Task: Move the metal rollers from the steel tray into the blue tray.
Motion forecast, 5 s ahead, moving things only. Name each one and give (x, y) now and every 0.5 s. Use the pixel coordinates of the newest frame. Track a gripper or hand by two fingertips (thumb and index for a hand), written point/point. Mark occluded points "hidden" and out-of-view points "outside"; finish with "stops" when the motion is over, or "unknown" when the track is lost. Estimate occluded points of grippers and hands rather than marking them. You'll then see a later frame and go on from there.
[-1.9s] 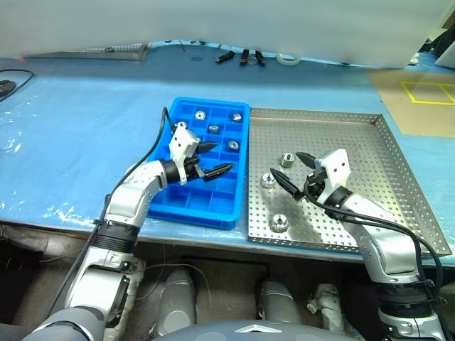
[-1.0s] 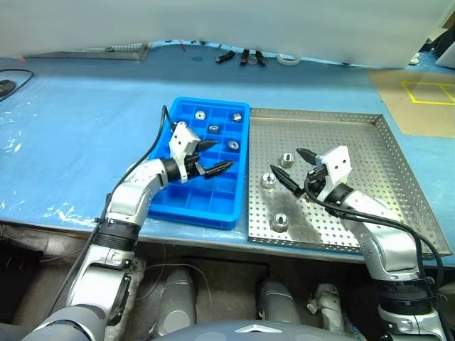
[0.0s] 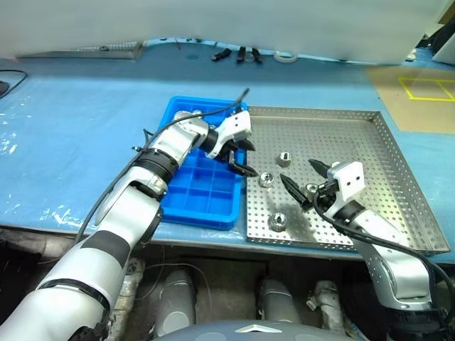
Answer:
metal roller: (266, 180) (257, 177) (251, 175) (245, 166) (240, 157) (221, 151) (195, 147) (169, 144) hidden hidden (151, 162)
metal roller: (284, 159) (275, 156) hidden hidden hidden (275, 157) hidden hidden hidden (289, 160) (275, 156)
metal roller: (278, 222) (270, 219) (264, 217) (265, 218) (267, 218) (271, 219) (279, 222) (287, 226) (287, 226) (282, 224) (271, 219)
metal roller: (311, 191) (303, 187) (295, 185) (296, 185) (298, 185) (302, 188) (312, 193) (321, 198) (321, 198) (315, 195) (303, 187)
metal roller: (336, 168) (326, 164) (316, 161) hidden hidden hidden hidden hidden hidden hidden (321, 163)
left gripper: (259, 175)/(255, 149) (260, 193)/(262, 167) (259, 193)/(257, 170) (254, 180)/(252, 161) (249, 168)/(247, 151) (232, 158)/(229, 143) (207, 151)/(199, 140) (183, 143)/(169, 137) (192, 144)/(172, 132) (249, 136)/(232, 119) (282, 151)/(264, 137)
right gripper: (280, 174)/(308, 160) (287, 185)/(318, 174) (289, 187)/(321, 177) (280, 177)/(311, 164) (271, 168)/(301, 151) (257, 156)/(284, 135) (242, 158)/(263, 135) (226, 161)/(242, 134) (230, 162)/(247, 136) (259, 160)/(283, 139) (278, 166)/(309, 149)

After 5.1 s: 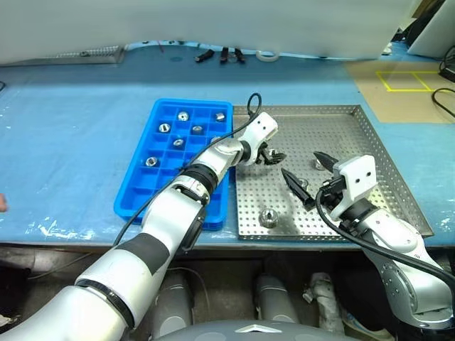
metal roller: (151, 162) (150, 162) (146, 163) (145, 164) (145, 164) (145, 164) hidden (183, 152) (183, 152) (183, 152) hidden
metal roller: (272, 155) (270, 155) (266, 153) (265, 148) (264, 143) (242, 136) (200, 143) (167, 168) (155, 178) (163, 188) hidden
metal roller: (269, 218) (267, 217) (264, 217) (263, 217) (263, 217) (269, 219) (285, 224) (290, 227) (291, 227) (291, 227) (285, 224)
metal roller: (301, 185) (298, 185) (293, 185) (292, 185) (291, 185) (299, 188) (319, 196) (325, 200) (326, 200) (326, 200) (319, 196)
left gripper: (287, 156)/(269, 142) (279, 160)/(266, 147) (272, 162)/(262, 149) (271, 156)/(261, 144) (270, 150)/(260, 140) (249, 144)/(239, 133) (208, 151)/(196, 142) (176, 177)/(162, 166) (165, 187)/(151, 177) (168, 185)/(152, 173) (206, 176)/(194, 162)
right gripper: (281, 168)/(314, 152) (285, 171)/(318, 156) (287, 173)/(322, 159) (285, 170)/(320, 155) (283, 167)/(317, 151) (264, 164)/(292, 142) (230, 162)/(245, 134) (221, 164)/(233, 135) (218, 167)/(229, 137) (219, 167)/(229, 137) (241, 167)/(258, 140)

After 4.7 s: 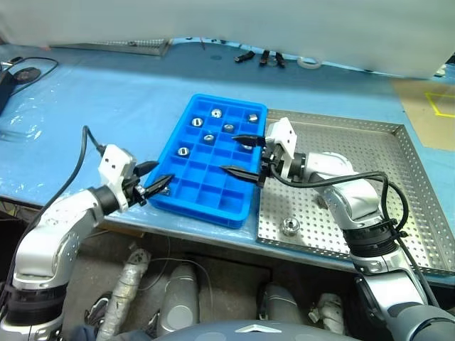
metal roller: (183, 152) hidden hidden hidden (149, 163) (147, 164) (145, 165) (146, 165) hidden (183, 153) (183, 153)
metal roller: (164, 190) hidden hidden hidden (132, 206) (130, 207) (129, 209) hidden (153, 195) hidden hidden
metal roller: (290, 227) (281, 223) (274, 220) (270, 218) (265, 217) (267, 215) (270, 195) (251, 162) (210, 158) (199, 170) (193, 171)
metal roller: (326, 200) (315, 194) (307, 189) (302, 187) (296, 186) (293, 184) (291, 184) (301, 188) (319, 196) (325, 199) (324, 199)
left gripper: (174, 175)/(159, 163) (227, 177)/(217, 161) (259, 185)/(256, 167) (260, 203)/(264, 185) (262, 222)/(272, 202) (264, 224)/(275, 207) (270, 205)/(277, 188) (256, 170)/(254, 154) (218, 163)/(208, 150) (209, 172)/(194, 160) (224, 173)/(207, 154)
right gripper: (220, 167)/(232, 137) (255, 167)/(275, 142) (278, 171)/(305, 150) (286, 180)/(316, 162) (293, 189)/(326, 173) (295, 190)/(329, 175) (290, 184)/(322, 167) (266, 172)/(290, 147) (240, 166)/(253, 135) (232, 170)/(241, 139) (246, 173)/(260, 147)

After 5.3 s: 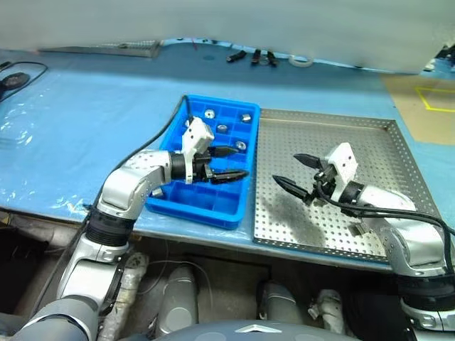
metal roller: hidden (181, 179) (180, 179) (179, 179) (185, 177) (198, 173) (198, 173) (192, 173) (171, 178) stops
metal roller: (321, 198) (311, 191) (309, 190) (306, 190) (250, 136) (223, 148) (221, 157) (218, 160) hidden hidden hidden
metal roller: hidden (336, 169) (333, 169) (333, 168) hidden (358, 181) (356, 181) hidden (325, 163) (326, 163) (325, 167)
left gripper: (250, 173)/(239, 150) (262, 181)/(254, 158) (262, 180)/(253, 157) (258, 180)/(250, 156) (214, 161)/(202, 139) (188, 168)/(168, 151) (199, 167)/(179, 150) (223, 161)/(206, 141) (256, 156)/(243, 135) (253, 161)/(240, 140) (252, 163)/(239, 142)
right gripper: (272, 175)/(293, 156) (291, 181)/(317, 168) (289, 193)/(316, 182) (293, 191)/(313, 184) (238, 143)/(252, 129) (213, 155)/(225, 142) (209, 161)/(222, 141) (249, 150)/(268, 129) (299, 143)/(331, 134) (313, 153)/(336, 146) (309, 158)/(333, 153)

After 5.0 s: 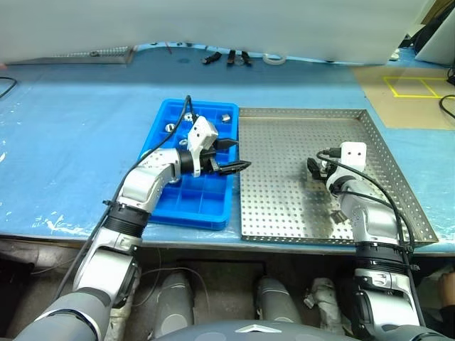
metal roller: hidden hidden (149, 197) (159, 192) (169, 188) (174, 186) hidden hidden hidden hidden hidden
metal roller: (173, 178) (176, 177) (180, 175) (190, 172) (201, 170) (205, 170) (203, 169) (200, 168) (195, 170) (189, 171) hidden
metal roller: hidden hidden (208, 161) (218, 160) (229, 159) (234, 159) hidden hidden hidden hidden hidden
metal roller: (325, 167) (300, 151) (270, 131) (243, 141) (227, 171) (220, 183) (215, 188) (210, 194) (205, 195) (200, 197) (190, 199)
left gripper: (252, 163)/(239, 142) (241, 166)/(229, 144) (228, 170)/(216, 147) (208, 181)/(192, 160) (195, 197)/(176, 177) (194, 198)/(176, 178) (201, 192)/(184, 170) (208, 185)/(193, 161) (214, 183)/(201, 161) (221, 183)/(210, 160) (246, 175)/(235, 153)
right gripper: (309, 158)/(333, 153) (283, 146)/(306, 139) (255, 129)/(274, 122) (229, 144)/(243, 133) (215, 177)/(222, 163) (214, 186)/(220, 171) (220, 184)/(227, 166) (227, 182)/(235, 161) (241, 178)/(253, 158) (257, 171)/(274, 155) (287, 165)/(313, 154)
hand on the left: outside outside outside outside outside outside outside (227, 156)/(220, 153) (301, 153)/(291, 148) (395, 150)/(381, 141) outside

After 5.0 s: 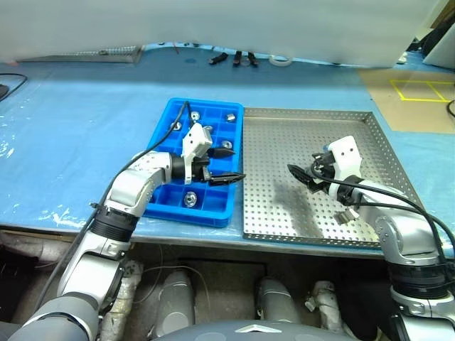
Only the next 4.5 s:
metal roller: hidden hidden hidden hidden (151, 194) (159, 190) (166, 187) hidden hidden hidden
metal roller: hidden (315, 168) (313, 169) (293, 158) (256, 144) (238, 151) (223, 161) (217, 161) hidden hidden
metal roller: (190, 199) (188, 200) (189, 200) (190, 200) (194, 200) (203, 198) (209, 196) (205, 196) (187, 201) (187, 202)
left gripper: (246, 175)/(235, 153) (254, 178)/(245, 154) (250, 181)/(241, 157) (238, 182)/(228, 158) (220, 183)/(207, 160) (208, 186)/(192, 165) (200, 189)/(182, 168) (223, 179)/(209, 157) (251, 180)/(242, 156) (254, 183)/(246, 159)
right gripper: (287, 165)/(313, 154) (296, 163)/(320, 156) (301, 167)/(318, 160) (280, 157)/(295, 149) (241, 144)/(254, 133) (225, 150)/(238, 136) (213, 152)/(227, 136) (257, 144)/(272, 124) (320, 186)/(345, 174) (338, 200)/(364, 192)

